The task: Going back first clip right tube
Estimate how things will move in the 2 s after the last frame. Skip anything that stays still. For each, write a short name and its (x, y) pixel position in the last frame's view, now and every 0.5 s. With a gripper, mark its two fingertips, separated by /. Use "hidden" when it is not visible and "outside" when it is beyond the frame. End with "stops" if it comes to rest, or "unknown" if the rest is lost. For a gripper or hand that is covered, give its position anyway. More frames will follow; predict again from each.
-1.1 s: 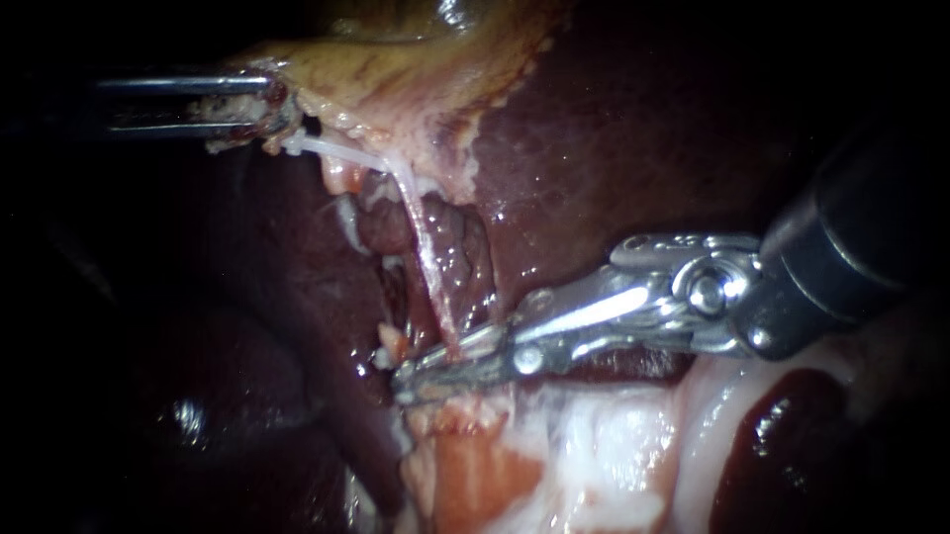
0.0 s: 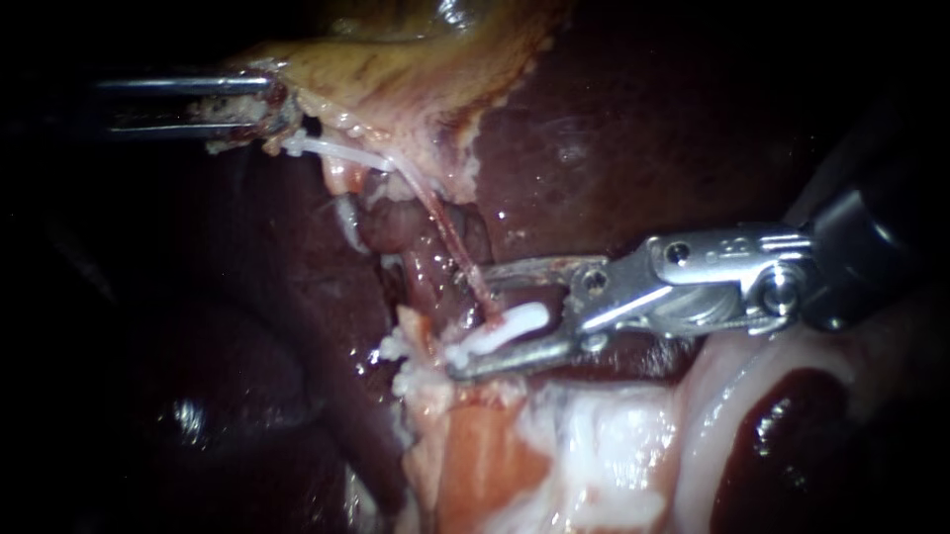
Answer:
white surgical clip: (497, 335) (493, 341) (449, 358) (451, 364) (460, 375)
thin pink tube: (456, 251) (451, 256) (427, 268) (435, 273) (457, 285)
yellow-green gallbladder: (420, 71) (420, 71) (420, 71) (430, 75) (456, 85)
translucent surgical clip: (337, 153) (337, 153) (337, 153) (351, 160) (387, 178)
left gripper: (282, 86)/(282, 128) (282, 87)/(282, 128) (282, 88)/(282, 129) (302, 93)/(300, 133) (350, 107)/(346, 144)
right gripper: (469, 277)/(451, 372) (492, 279)/(491, 378) (511, 274)/(522, 374) (540, 264)/(553, 364) (563, 261)/(573, 365)

